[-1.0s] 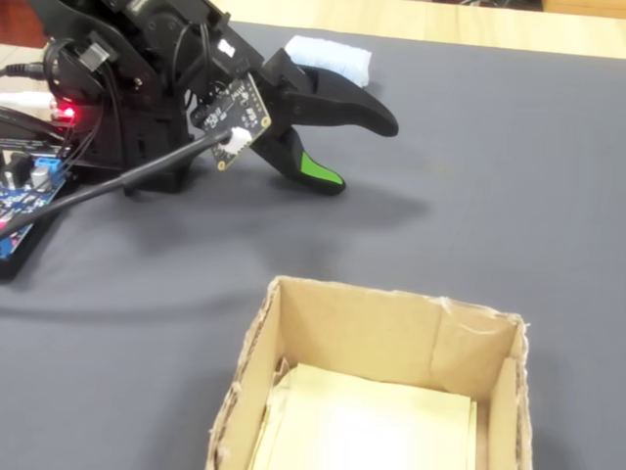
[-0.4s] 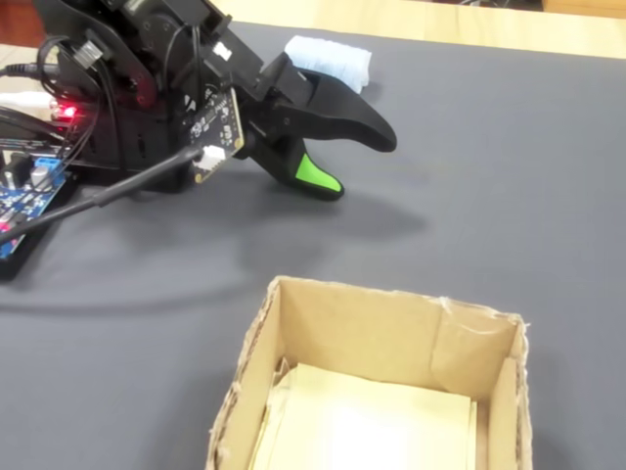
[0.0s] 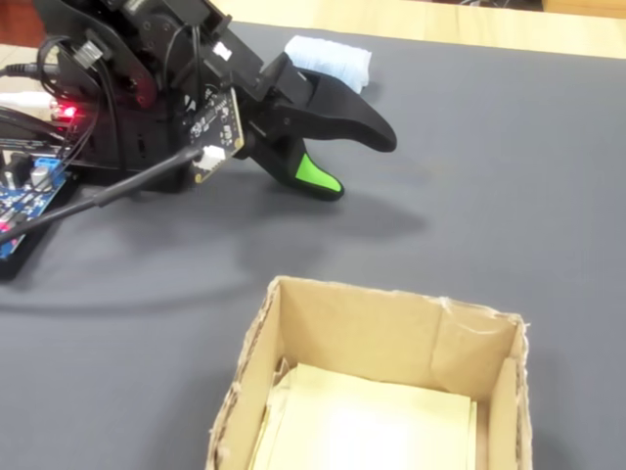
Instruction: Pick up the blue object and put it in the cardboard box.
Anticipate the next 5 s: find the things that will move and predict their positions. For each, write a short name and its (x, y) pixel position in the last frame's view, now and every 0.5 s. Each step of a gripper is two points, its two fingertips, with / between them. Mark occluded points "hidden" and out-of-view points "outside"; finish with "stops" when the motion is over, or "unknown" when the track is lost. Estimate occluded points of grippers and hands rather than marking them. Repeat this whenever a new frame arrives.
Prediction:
light blue rolled cloth: (327, 66) (327, 66) (327, 66) (327, 66) (327, 66) (327, 66) (325, 65) (322, 65) (315, 72) (373, 52) (474, 26)
gripper: (381, 157)/(342, 183) (381, 157)/(341, 183) (383, 158)/(340, 181) (368, 148)/(321, 167) (404, 82)/(357, 112) (399, 23)/(378, 62) (333, 25)/(331, 56) (335, 31)/(331, 60) (335, 58)/(332, 73) (417, 5)/(410, 28) outside/(498, 2)

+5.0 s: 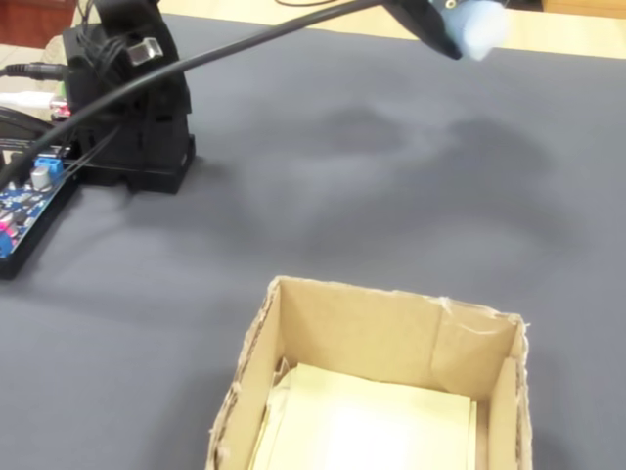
light blue rolled cloth: (474, 26) (546, 55) (421, 212) (413, 376) (399, 434) (393, 446) stops
gripper: outside/(498, 2) (619, 14)/(586, 49) (438, 260)/(428, 268) (413, 349)/(395, 336) (516, 224)/(468, 242) (560, 36)/(504, 98) (484, 45)/(441, 97) (408, 127)/(368, 164) (384, 145)/(344, 178) stops

